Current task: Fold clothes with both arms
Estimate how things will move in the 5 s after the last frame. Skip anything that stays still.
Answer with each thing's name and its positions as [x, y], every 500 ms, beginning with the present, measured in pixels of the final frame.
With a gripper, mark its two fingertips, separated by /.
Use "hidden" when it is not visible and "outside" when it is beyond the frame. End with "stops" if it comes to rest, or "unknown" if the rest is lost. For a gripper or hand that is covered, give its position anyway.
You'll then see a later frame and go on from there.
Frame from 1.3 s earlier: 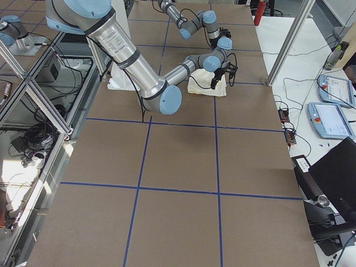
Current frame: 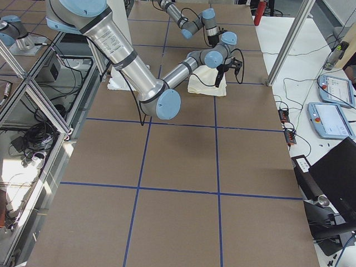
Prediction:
robot's left gripper: [217, 57]/[218, 61] [213, 62]/[213, 65] [209, 64]/[209, 66] [207, 64]/[206, 66] [202, 62]/[200, 63] [192, 65]/[191, 66] [179, 67]/[178, 67] [176, 65]/[175, 66] [187, 54]/[186, 55] [203, 33]/[201, 35] [214, 9]/[211, 14]
robot's right gripper: [221, 77]/[217, 87] [223, 80]/[219, 90] [225, 81]/[221, 91] [225, 81]/[221, 91] [226, 81]/[222, 91] [226, 82]/[222, 92] [227, 83]/[223, 94] [228, 84]/[224, 94] [224, 88]/[223, 99] [221, 104]/[221, 116] [210, 127]/[213, 141]

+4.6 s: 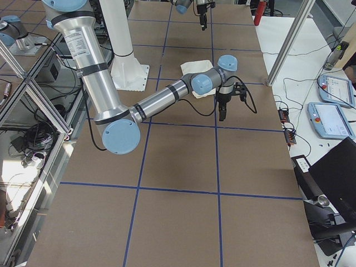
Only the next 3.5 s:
robot's left gripper: [206, 28]/[204, 30] [215, 4]/[212, 10] outside outside outside outside stops
robot's right gripper: [220, 109]/[221, 121] [208, 131]/[210, 145] [196, 151]/[200, 168] [199, 154]/[203, 172] [195, 157]/[197, 175] [186, 163]/[186, 183] [182, 167]/[180, 187] [182, 167]/[181, 187]

